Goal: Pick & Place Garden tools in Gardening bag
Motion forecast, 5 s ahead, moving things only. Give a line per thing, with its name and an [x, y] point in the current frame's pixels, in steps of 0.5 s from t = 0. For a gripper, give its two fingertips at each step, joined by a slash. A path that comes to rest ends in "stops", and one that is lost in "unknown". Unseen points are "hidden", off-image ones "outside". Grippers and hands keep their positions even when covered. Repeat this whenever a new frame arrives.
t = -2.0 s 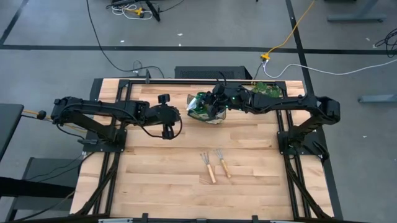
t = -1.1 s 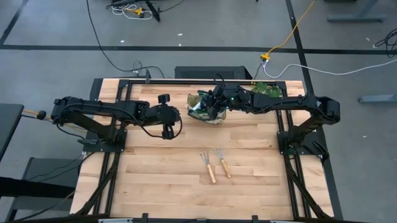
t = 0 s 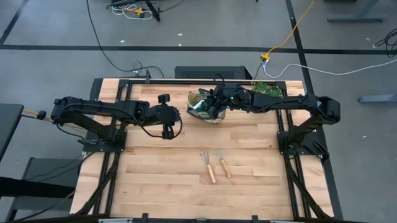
robot's right gripper: [205, 101]/[207, 97] [204, 101]/[208, 95] [201, 117]/[203, 111] [207, 151]/[208, 144] [219, 171]/[220, 165] [228, 176]/[231, 171] [226, 173]/[230, 167] [223, 166]/[228, 161] [220, 166]/[224, 161] stops

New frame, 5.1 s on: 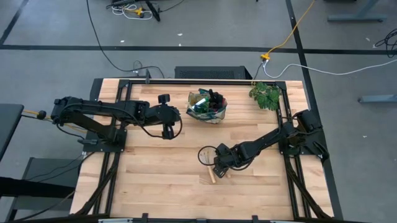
wooden-handled hand rake: [221, 164] [220, 163] [220, 161] [219, 157] [217, 142] [213, 123] [210, 111] [207, 98] [208, 92] [211, 89] [213, 87]
robot's right gripper: [219, 165]/[224, 160] [221, 163]/[223, 161] [222, 163]/[223, 162] [218, 159]/[219, 157] [209, 145]/[210, 144] [201, 130]/[202, 128] [200, 113]/[201, 111] [201, 100]/[202, 98] [203, 90]/[204, 89] [207, 89]/[208, 88] [214, 87]/[215, 86]

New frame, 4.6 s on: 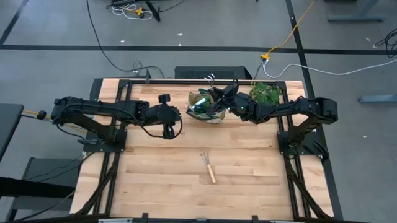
wooden-handled hand rake: [212, 88] [214, 87] [214, 87] [212, 87] [211, 86] [210, 88] [209, 91] [208, 94] [208, 98] stops
robot's right gripper: [209, 89]/[210, 88] [214, 86]/[215, 85] [210, 87]/[212, 86] [209, 85]/[210, 84] [208, 85]/[210, 83] [206, 88]/[208, 87] [205, 90]/[207, 89] [204, 92]/[206, 89] [203, 93]/[206, 90] [203, 95]/[205, 91] [202, 119]/[203, 114]

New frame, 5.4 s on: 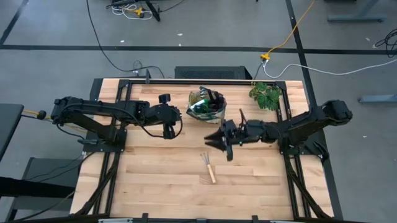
robot's right gripper: [205, 143]/[204, 138] [209, 162]/[208, 158] [208, 173]/[208, 169] [209, 182]/[210, 178] [209, 176]/[210, 173] [210, 168]/[212, 165] [210, 169]/[212, 166] [208, 168]/[211, 164] [205, 171]/[209, 166] [206, 170]/[209, 165] [208, 168]/[209, 165]

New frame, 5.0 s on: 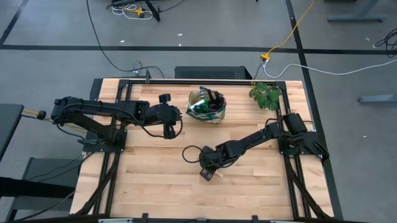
robot's left gripper: [182, 114]/[182, 116] [182, 114]/[182, 116] [182, 114]/[182, 116] [182, 114]/[182, 116] [181, 114]/[182, 116] [173, 114]/[174, 117] [150, 104]/[152, 105] [138, 110]/[140, 111] [137, 108]/[138, 108] [135, 107]/[137, 107] [133, 107]/[138, 108]
robot's right gripper: [208, 168]/[209, 165] [208, 164]/[208, 163] [205, 145]/[206, 144] [207, 121]/[207, 120] [204, 116]/[204, 116] [210, 121]/[210, 121] [211, 128]/[211, 128] [210, 131]/[210, 131] [210, 133]/[210, 133] stops

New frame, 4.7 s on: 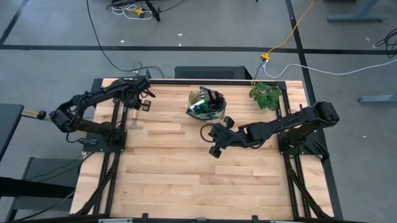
wooden-handled garden fork: [135, 116] [135, 116] [135, 116] [135, 116] [135, 116] [139, 115] [154, 107] [171, 94] [182, 88] [196, 86] [205, 90]
robot's left gripper: [134, 106]/[136, 107] [132, 108]/[139, 110] [133, 110]/[140, 110] [133, 111]/[139, 111] [135, 110]/[140, 110] [137, 109]/[140, 109] [157, 102]/[158, 103] [174, 85]/[175, 87] [180, 78]/[181, 80] [196, 77]/[197, 79] [209, 80]/[210, 82]
robot's right gripper: [209, 134]/[209, 134] [209, 136]/[209, 136] [208, 137]/[208, 137] [208, 137]/[208, 137] [207, 137]/[207, 137] [207, 137]/[207, 137] [207, 137]/[207, 137] [208, 142]/[208, 142] [207, 143]/[207, 143] [207, 146]/[207, 146] [207, 148]/[207, 148]

